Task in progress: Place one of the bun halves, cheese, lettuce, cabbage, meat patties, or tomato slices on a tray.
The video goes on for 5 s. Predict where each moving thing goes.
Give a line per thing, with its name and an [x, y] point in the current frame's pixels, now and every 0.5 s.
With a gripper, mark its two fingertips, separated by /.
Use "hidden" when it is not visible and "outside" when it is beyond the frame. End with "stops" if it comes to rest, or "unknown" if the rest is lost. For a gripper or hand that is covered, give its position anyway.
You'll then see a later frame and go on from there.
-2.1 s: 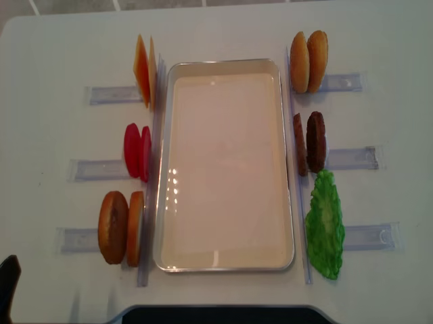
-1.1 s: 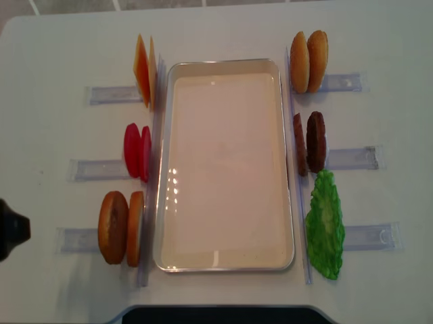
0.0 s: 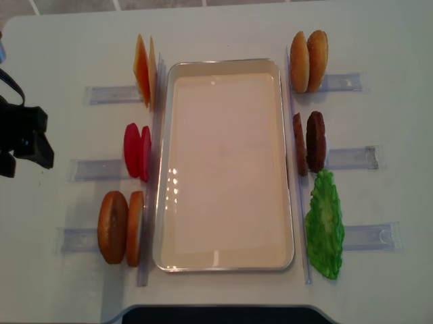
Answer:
bun half with white cut face: [135, 229] [135, 229] [135, 229] [135, 229] [135, 229] [135, 229] [135, 229] [134, 229] [131, 228] [167, 217] [202, 204]
black robot gripper: [50, 167]/[12, 176] [68, 168]/[29, 177] [97, 176]/[60, 184] [124, 189]/[86, 194] [150, 201]/[113, 204] [155, 217]/[118, 216] [154, 233]/[116, 228] [145, 231]/[116, 227] [135, 228]/[121, 225] [166, 217]/[158, 218] [196, 206]/[193, 210]

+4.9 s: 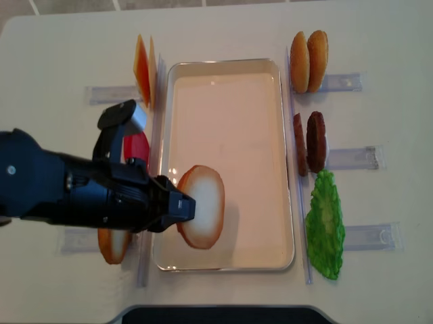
bun half with white cut face: [200, 207] [213, 191] [227, 200] [226, 197] [226, 194] [223, 196] stops
black robot gripper: [194, 208]/[191, 212] [206, 194]/[203, 198] [220, 200]/[216, 205] [220, 198]/[214, 202] [221, 196]/[212, 200] [217, 182]/[209, 189] [189, 179]/[180, 188] [106, 183]/[98, 188] [61, 220]/[53, 225] [32, 256]/[24, 262] [17, 252]/[7, 260]

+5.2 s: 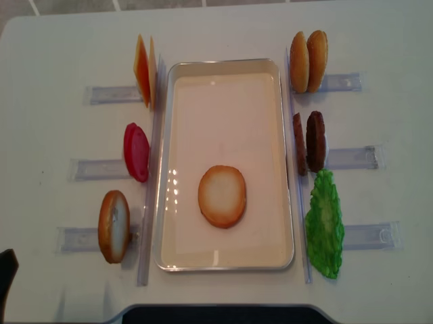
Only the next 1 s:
black robot gripper: [12, 250]/[0, 260] [0, 256]/[0, 265] [0, 259]/[0, 268]

